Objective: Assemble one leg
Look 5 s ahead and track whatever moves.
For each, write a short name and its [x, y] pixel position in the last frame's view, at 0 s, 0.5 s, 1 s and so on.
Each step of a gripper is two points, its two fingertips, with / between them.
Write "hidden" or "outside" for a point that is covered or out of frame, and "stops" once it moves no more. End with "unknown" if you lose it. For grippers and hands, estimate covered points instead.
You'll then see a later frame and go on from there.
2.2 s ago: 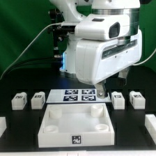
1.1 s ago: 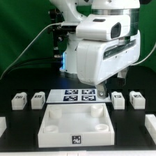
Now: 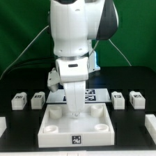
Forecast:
white square tabletop: [76, 126] [76, 126] [78, 126] [79, 127] [95, 130] [114, 134] [118, 135] stops
gripper: [76, 115]/[74, 103] [73, 113]/[73, 107] [73, 111]/[73, 110] [73, 111]/[73, 110] [94, 117]/[94, 116] [109, 121]/[109, 119] [109, 123]/[108, 118] [110, 127]/[107, 114] [110, 128]/[107, 114] [115, 112]/[119, 101] [125, 103]/[142, 96]

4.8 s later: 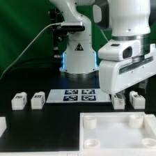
white table leg with tags: [137, 100] [137, 100] [137, 100] [137, 100] [137, 100] [137, 100] [139, 100] [140, 100] [140, 100] [144, 78] [145, 82]
gripper: [125, 104]/[139, 96] [127, 101]/[149, 96] [131, 100]/[155, 97] [132, 98]/outside [132, 99]/[155, 97] [131, 101]/[153, 100] [134, 101]/[149, 100] [137, 101]/[147, 100] [137, 101]/[147, 100] [136, 81]/[147, 80] [139, 80]/[151, 79]

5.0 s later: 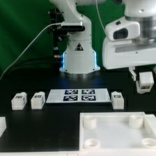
white table leg with tags: [145, 82] [145, 64] [149, 76] [153, 89] [154, 100] [152, 112] [148, 118] [149, 123] [150, 125] stops
gripper: [139, 80]/[151, 79] [137, 58]/[152, 56] [138, 60]/[152, 57] [145, 84]/outside [145, 89]/outside [147, 103]/outside [140, 109]/[155, 106] [142, 114]/outside [141, 115]/outside [143, 115]/outside [134, 116]/outside

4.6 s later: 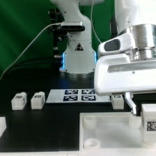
gripper: [143, 115]/outside [133, 116]/outside [133, 116]/outside [134, 113]/outside [130, 116]/outside [129, 119]/outside [138, 118]/[155, 118] [140, 116]/[150, 121] [139, 116]/[143, 121] [140, 111]/outside [135, 114]/outside

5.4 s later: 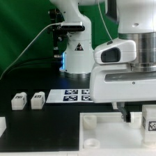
white table leg with tags: [151, 125] [148, 124] [149, 125] [151, 126] [152, 126] [153, 126] [146, 125] [145, 125] [149, 127] [150, 127] [150, 127]
gripper: [132, 121]/outside [140, 120]/[155, 122] [143, 120]/[148, 127] [142, 117]/[148, 131] [137, 106]/outside [132, 114]/outside [132, 118]/[154, 118] [137, 119]/[151, 123] [148, 120]/[151, 126] [148, 117]/[154, 129] [139, 118]/outside

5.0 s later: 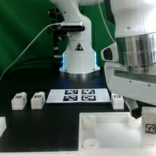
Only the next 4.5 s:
white table leg with tags: [150, 127] [150, 127] [144, 126] [146, 128] [151, 128] [151, 128] [151, 128] [151, 128] [150, 128] [149, 128]
gripper: [139, 118]/outside [127, 123]/outside [136, 123]/[153, 124] [137, 123]/[148, 129] [151, 121]/[151, 129] [145, 116]/outside [135, 119]/outside [134, 123]/outside [145, 122]/outside [148, 122]/[150, 128]

